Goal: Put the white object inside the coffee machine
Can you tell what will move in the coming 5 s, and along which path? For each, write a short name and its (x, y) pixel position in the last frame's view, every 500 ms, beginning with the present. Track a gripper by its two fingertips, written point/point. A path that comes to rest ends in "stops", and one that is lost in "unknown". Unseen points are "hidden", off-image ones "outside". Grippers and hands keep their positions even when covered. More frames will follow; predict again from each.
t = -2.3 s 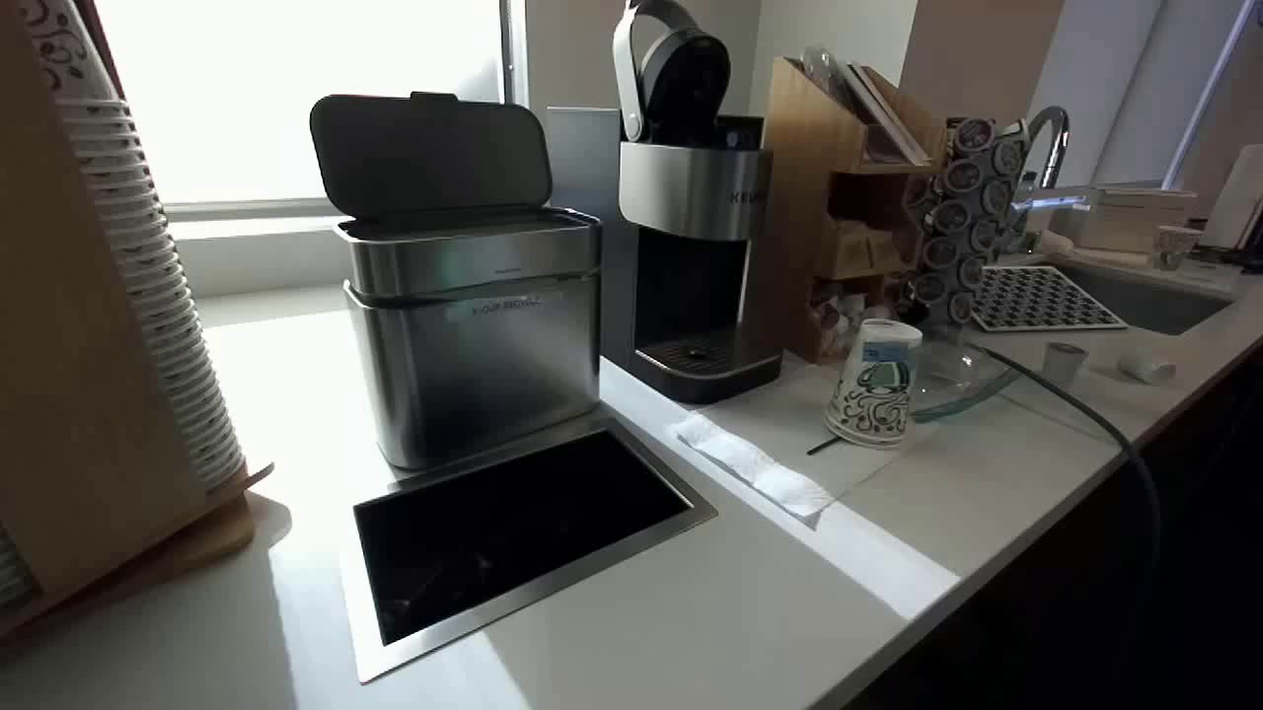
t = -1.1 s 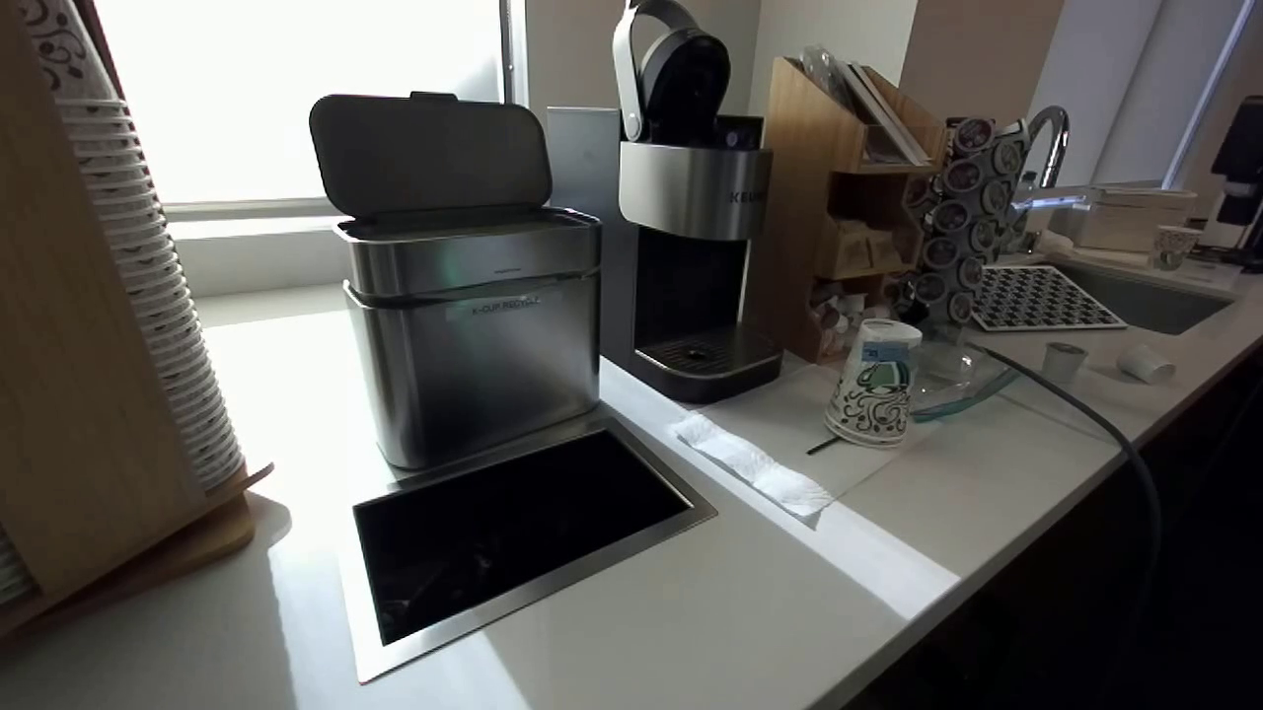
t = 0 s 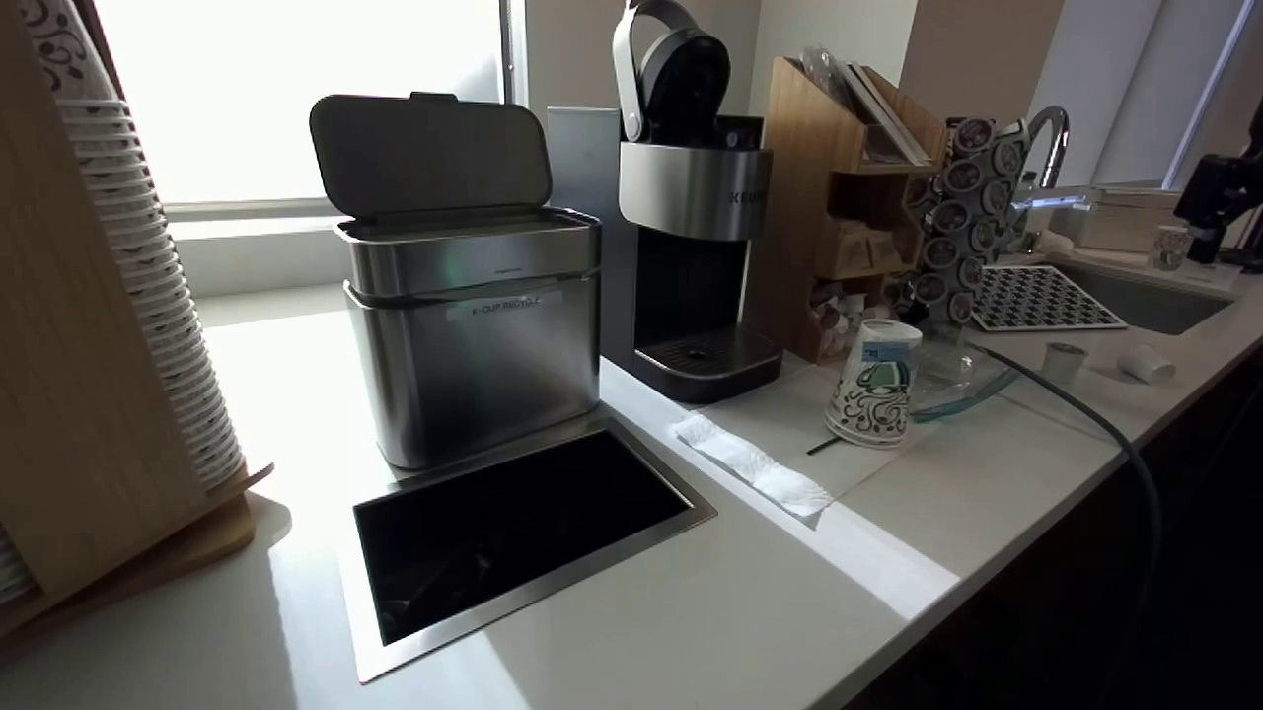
gripper: outside/(1204, 262) outside/(1182, 295) (1237, 306)/(1148, 299) (1221, 314)/(1136, 307) (1209, 316)/(1126, 309) (1173, 338)/(1098, 329) (1140, 343)/(1072, 335) (1114, 347)/(1053, 341) (1096, 354)/(1044, 349) (1084, 357)/(1043, 354) (1079, 351)/(1045, 348)

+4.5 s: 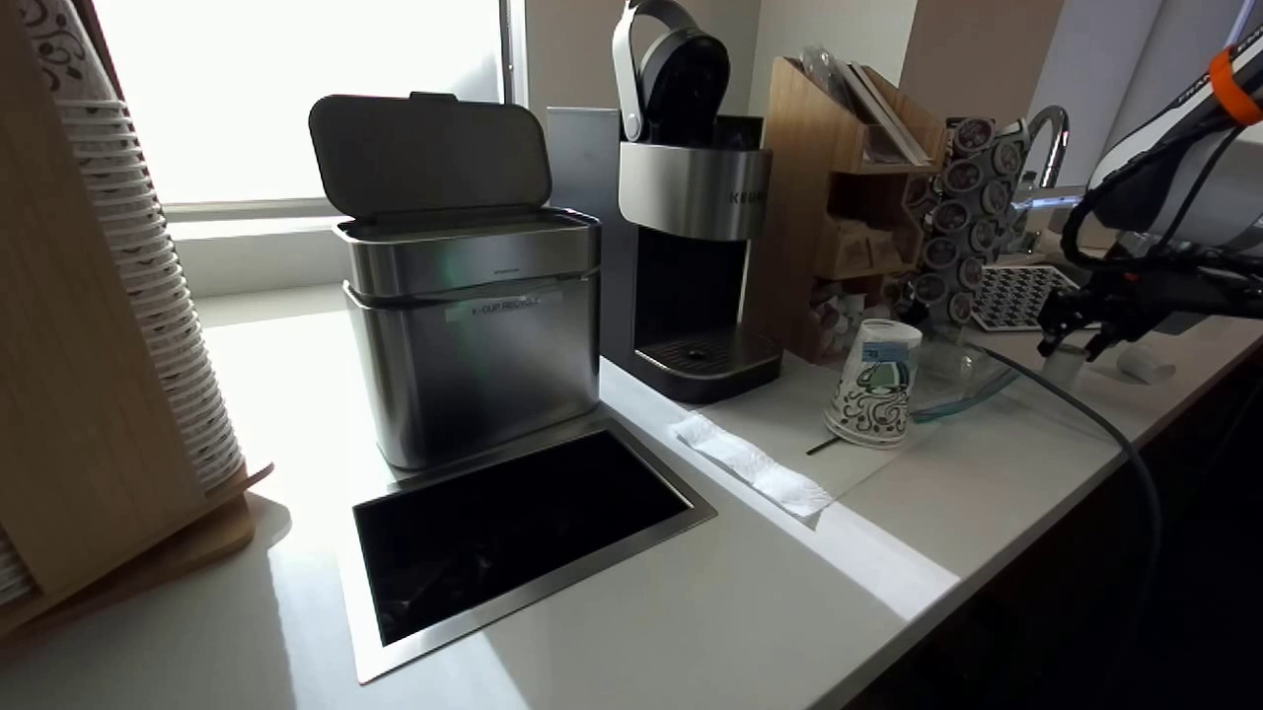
white coffee pod: (1062, 365) (1062, 361) (1050, 323) (1029, 285) (981, 265) (967, 259) (947, 242) (905, 207) (861, 171) (818, 135) (794, 116)
gripper: (1084, 357)/(1043, 353) (1079, 352)/(1045, 349) (1073, 324)/(1040, 322) (1044, 277)/(1015, 275) (990, 260)/(965, 258) (979, 252)/(955, 250) (972, 247)/(948, 245) (918, 200)/(896, 197) (866, 156)/(845, 152) (826, 122)/(807, 117) (806, 105)/(788, 99)

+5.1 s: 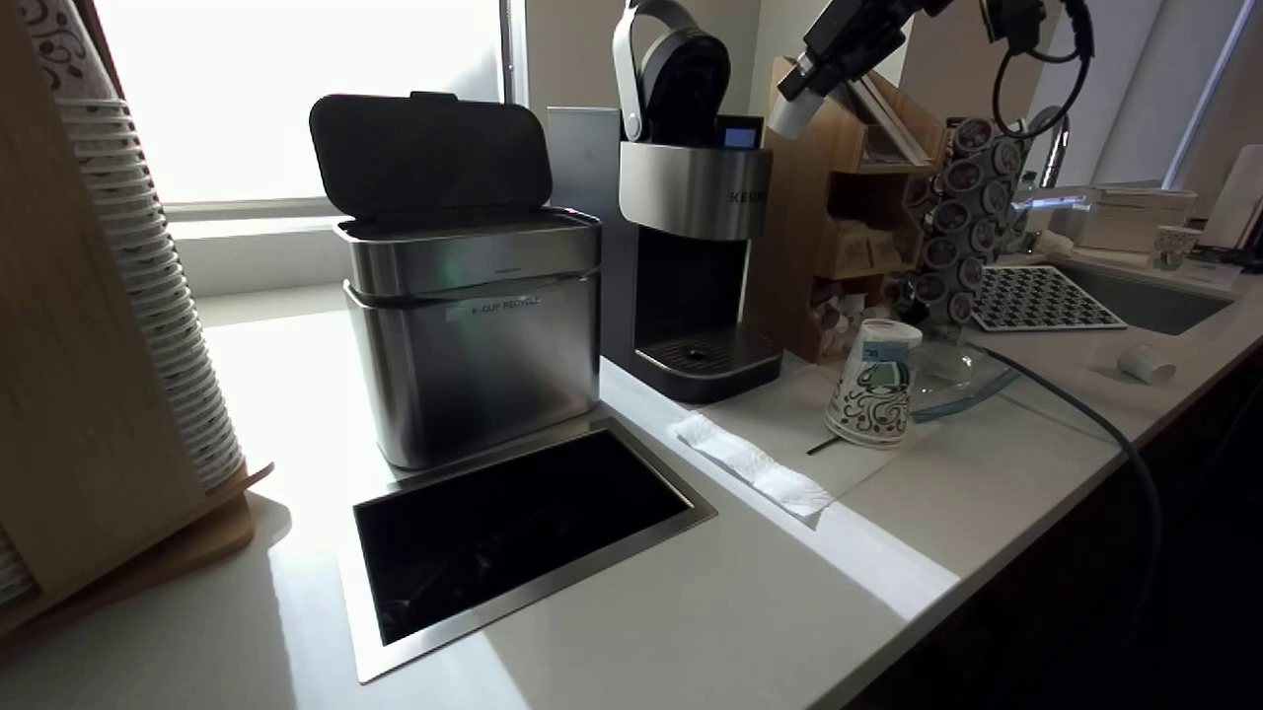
white coffee pod: (791, 114) (771, 107) (746, 109) (732, 116) (726, 123) (726, 128) stops
gripper: (803, 104)/(785, 97) (782, 97)/(765, 90) (758, 105)/(741, 100) (741, 104)/(722, 100) (736, 115)/(717, 113) (735, 120)/(717, 120) (735, 122)/(718, 124) (745, 120)/(718, 125) (747, 118)/(719, 124) (732, 118)/(716, 120) (721, 111)/(719, 111)

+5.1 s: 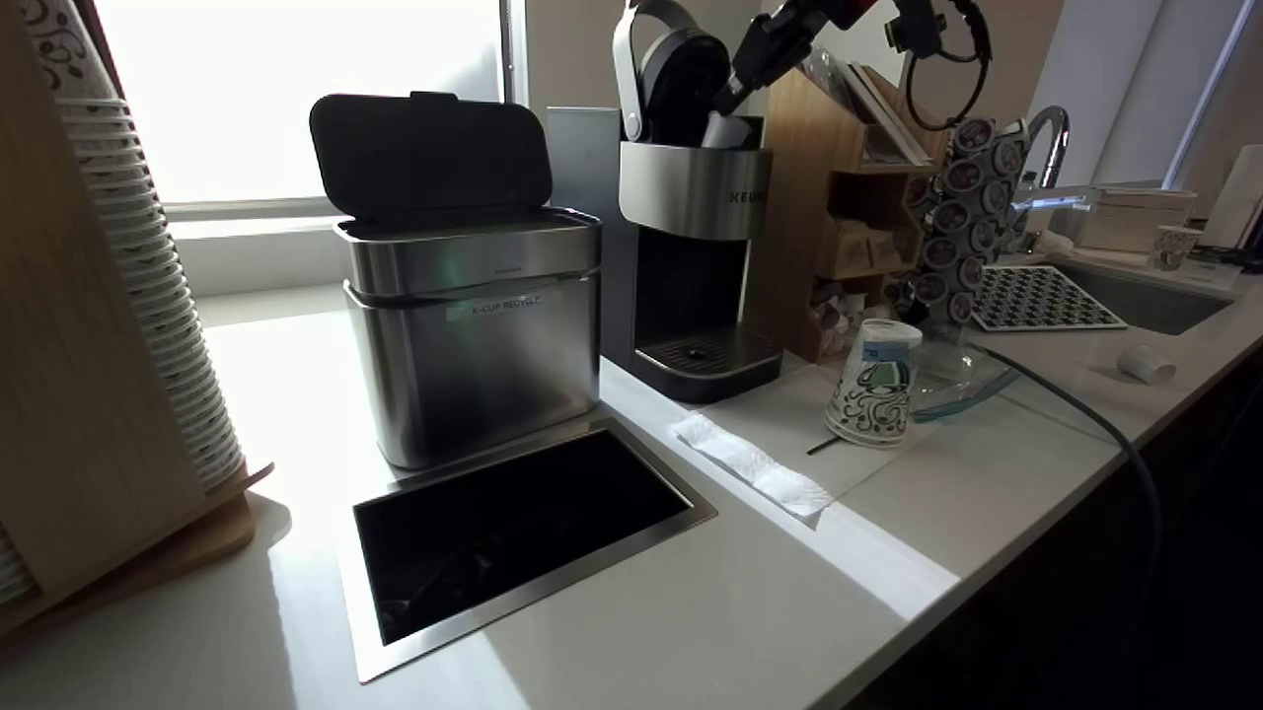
gripper: (721, 111)/(720, 111) (720, 110)/(718, 110) (711, 103)/(710, 104) (717, 108)/(717, 109) (723, 108)/(723, 109) (725, 113)/(725, 114) (720, 116)/(720, 117) (709, 128)/(708, 129) (703, 131)/(703, 132) (705, 111)/(694, 130) (734, 87)/(707, 108)

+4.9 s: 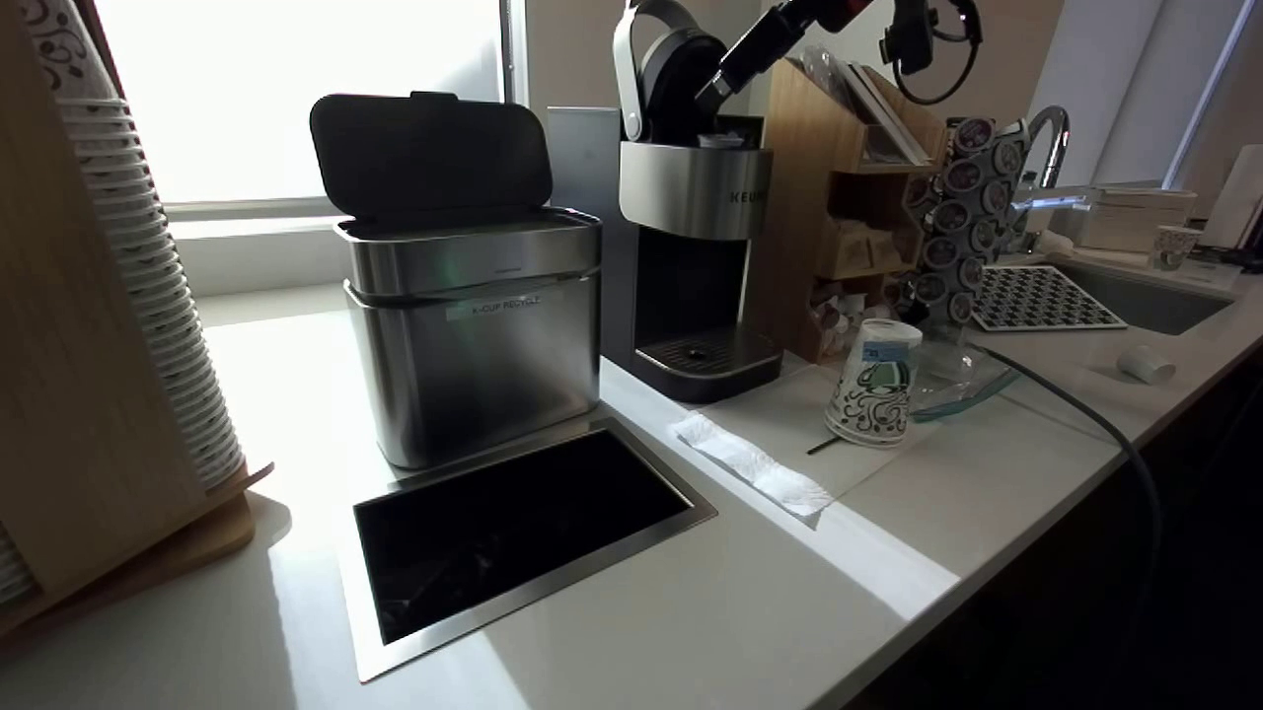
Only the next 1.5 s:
gripper: (729, 87)/(703, 110) (780, 84)/(742, 99) (801, 81)/(759, 87) (825, 86)/(781, 87)

